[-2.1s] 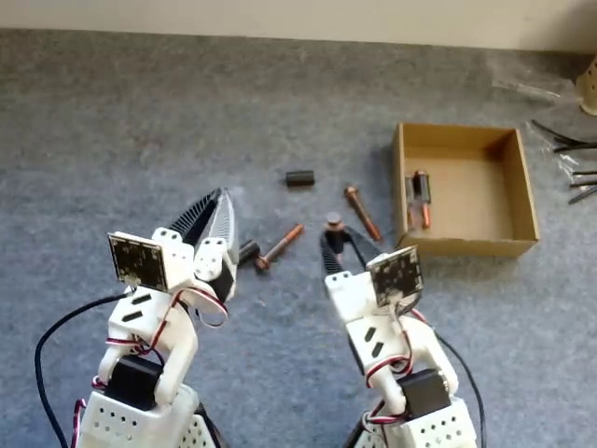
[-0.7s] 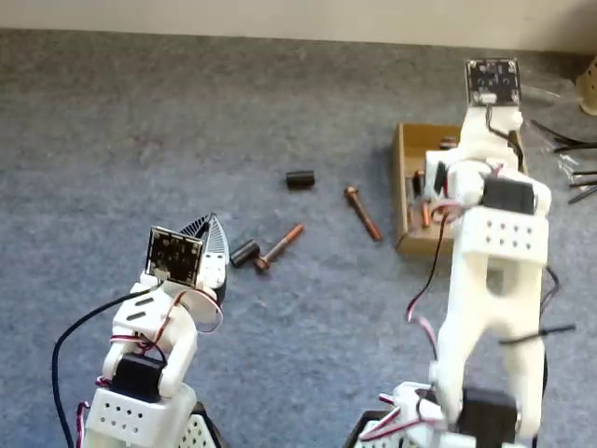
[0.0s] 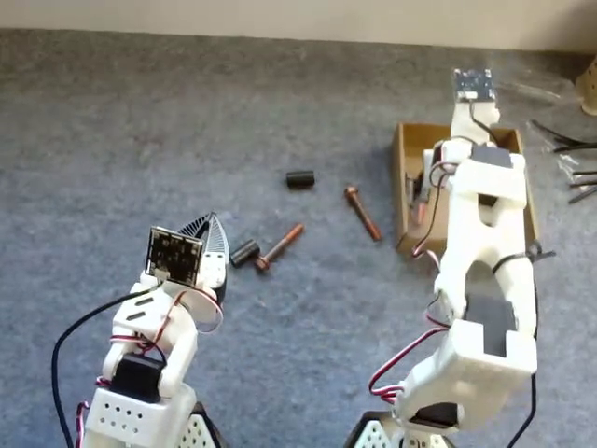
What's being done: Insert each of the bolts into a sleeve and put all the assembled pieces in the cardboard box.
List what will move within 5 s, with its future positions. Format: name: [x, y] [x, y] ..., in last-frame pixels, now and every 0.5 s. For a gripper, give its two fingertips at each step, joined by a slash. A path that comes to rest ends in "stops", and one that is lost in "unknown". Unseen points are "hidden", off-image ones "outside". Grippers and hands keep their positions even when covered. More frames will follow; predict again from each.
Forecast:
left gripper: [210, 215]/[215, 214] [210, 215]/[215, 214] [205, 214]/[210, 213] [179, 211]/[184, 210] [139, 211]/[143, 210] [113, 217]/[117, 215] [101, 220]/[106, 218] [87, 225]/[91, 223] [79, 228]/[84, 226] stops
right gripper: [468, 209]/[491, 207] [462, 209]/[493, 207] [442, 184]/[474, 180] [376, 184]/[405, 174] [310, 219]/[332, 201] [279, 255]/[295, 231] [275, 264]/[274, 237] [266, 265]/[256, 238] [259, 265]/[247, 239] [255, 265]/[240, 241] [251, 259]/[244, 241]

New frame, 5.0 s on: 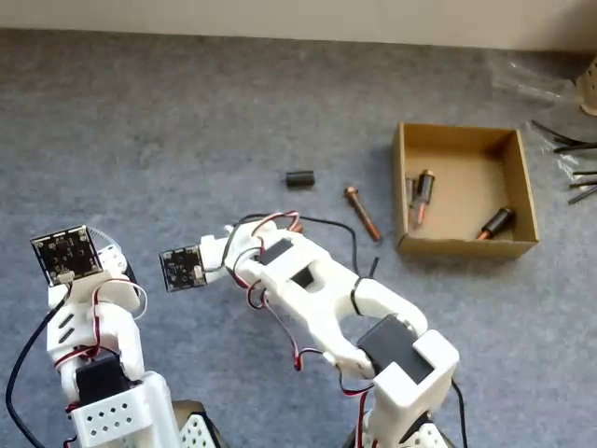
right gripper: [251, 259]/[244, 241] [267, 240]/[268, 222] [313, 226]/[326, 214] [341, 242]/[359, 235] [345, 261]/[363, 255] [341, 272]/[360, 266] [340, 274]/[359, 268] [337, 277]/[361, 270] [336, 279]/[362, 271] [339, 280]/[361, 273] [342, 281]/[360, 274]

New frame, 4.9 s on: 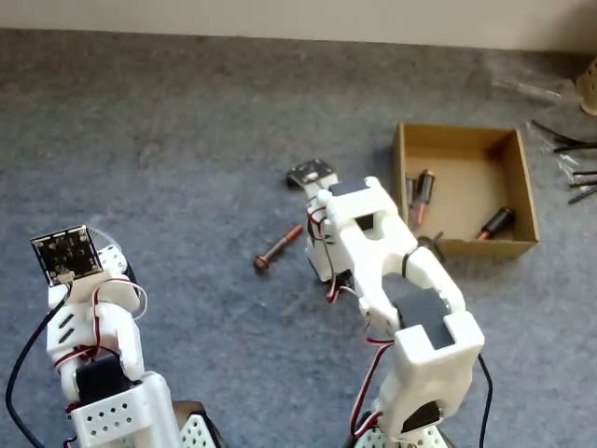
black sleeve: hidden hidden hidden hidden hidden [390, 243] [401, 244] [412, 245] [423, 246] stops
left gripper: [79, 228]/[84, 226] [79, 228]/[84, 226] [83, 227]/[88, 225] [107, 221]/[112, 221] [131, 216]/[137, 217] [155, 211]/[161, 213] [189, 218]/[200, 226] [224, 226]/[239, 239] [258, 233]/[277, 252] [253, 243]/[271, 263] [253, 253]/[270, 273]
right gripper: [341, 282]/[360, 275] [343, 277]/[362, 271] [355, 240]/[373, 233] [364, 241]/[382, 236] [372, 242]/[391, 238] [381, 243]/[400, 241] [391, 244]/[411, 243] [402, 245]/[422, 245] [412, 245]/[433, 247] stops

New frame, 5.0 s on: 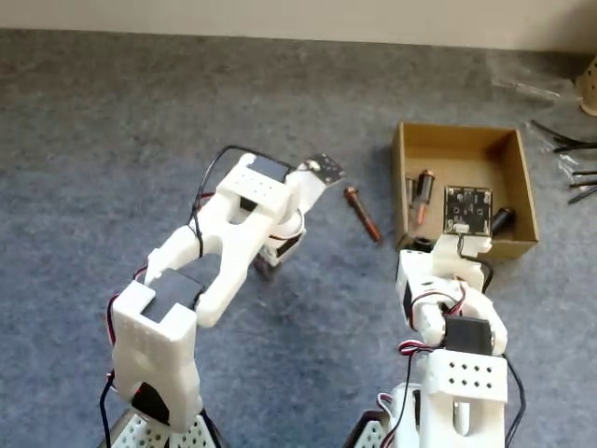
copper bolt: [279, 247] [279, 247] hidden hidden [258, 234] [253, 240] [247, 247] [247, 250] stops
left gripper: [253, 253]/[270, 273] [261, 254]/[276, 273] [264, 261]/[273, 270] [256, 252]/[266, 260] [249, 244]/[258, 249] [240, 242]/[245, 251] [230, 242]/[230, 255] [229, 240]/[227, 264] [230, 238]/[226, 274] [242, 215]/[256, 239] [249, 201]/[278, 209]

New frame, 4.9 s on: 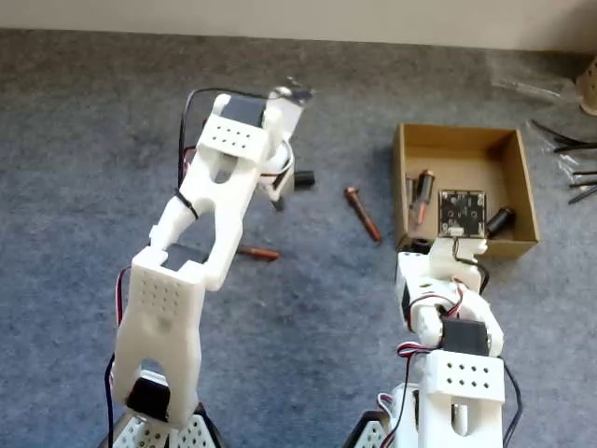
copper bolt: [249, 251] [249, 251] [249, 251] [249, 251] [249, 252] [248, 253] [246, 257] [240, 266] [234, 266] stops
left gripper: [251, 197]/[280, 210] [243, 219]/[271, 204] [227, 242]/[249, 223] [223, 258]/[241, 239] [221, 258]/[236, 241] [220, 259]/[232, 243] [219, 258]/[229, 245] [218, 254]/[229, 246] [217, 231]/[230, 232] [210, 218]/[221, 215] [223, 225]/[233, 221]

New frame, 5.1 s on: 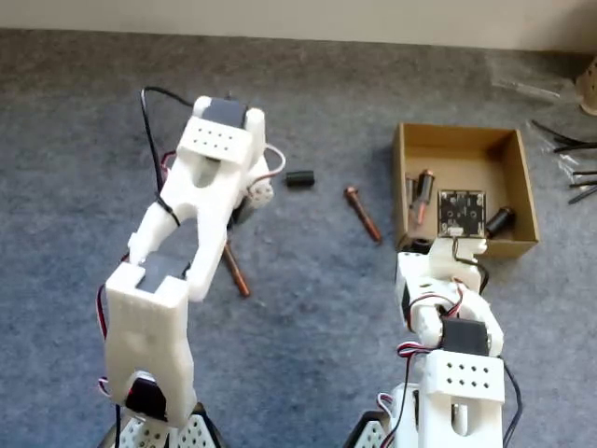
copper bolt: [232, 266] [232, 266] [232, 266] [232, 266] [232, 266] [232, 266] [233, 265] [237, 258] [231, 263] [223, 271] [215, 279]
left gripper: [227, 228]/[236, 223] [227, 256]/[242, 247] [226, 259]/[274, 236] [214, 263]/[263, 238] [212, 270]/[260, 246] [214, 269]/[260, 245] [217, 265]/[258, 245] [227, 250]/[244, 244] [225, 253]/[237, 252] [221, 259]/[232, 263] [216, 266]/[228, 273]

